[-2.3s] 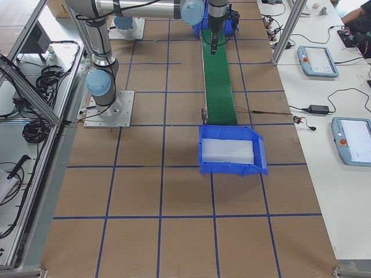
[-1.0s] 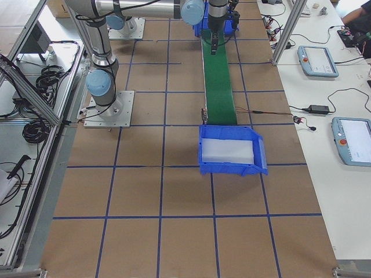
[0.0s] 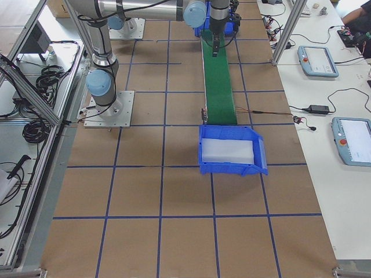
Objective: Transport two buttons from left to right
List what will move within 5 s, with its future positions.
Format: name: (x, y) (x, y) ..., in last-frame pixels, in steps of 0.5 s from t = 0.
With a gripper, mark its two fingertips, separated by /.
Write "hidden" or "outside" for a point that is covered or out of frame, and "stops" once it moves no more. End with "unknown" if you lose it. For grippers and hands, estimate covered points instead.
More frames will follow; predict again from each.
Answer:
right gripper: (214, 57)/(214, 52) (216, 60)/(215, 55) (219, 68)/(215, 61) (224, 78)/(215, 70) (228, 89)/(215, 79) (230, 94)/(214, 86) (232, 98)/(214, 93) (233, 102)/(214, 100) stops
left gripper: (218, 28)/(218, 26) outside outside outside (224, 14)/(219, 12) (224, 14)/(219, 12) (224, 14)/(219, 12) (223, 14)/(219, 12) (220, 12)/(217, 10) (217, 10)/(215, 7) (215, 14)/(215, 11)

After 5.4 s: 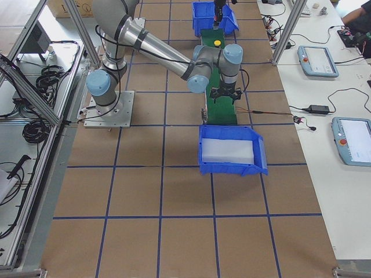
red push button: (216, 24) (215, 28) (215, 32) (215, 32) (216, 32) (216, 33) (216, 34) (216, 35) (216, 36) stops
left gripper: (216, 24)/(216, 21) (216, 28)/(216, 25) (216, 32)/(216, 29) (217, 28)/(217, 25) (218, 22)/(218, 19) (217, 16)/(217, 13) outside outside outside outside outside

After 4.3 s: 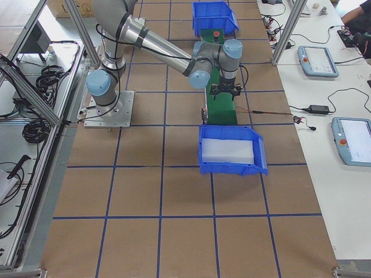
yellow push button: hidden hidden (219, 65) (219, 66) (219, 67) (219, 68) (219, 70) (220, 71) (220, 72) stops

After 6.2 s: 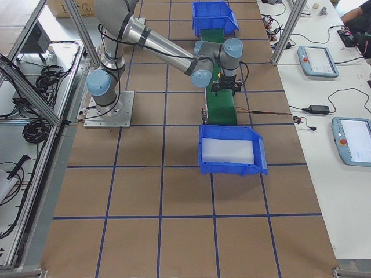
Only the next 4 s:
yellow push button: (221, 79) (221, 81) (221, 84) (221, 87) (221, 89) (222, 91) (222, 92) stops

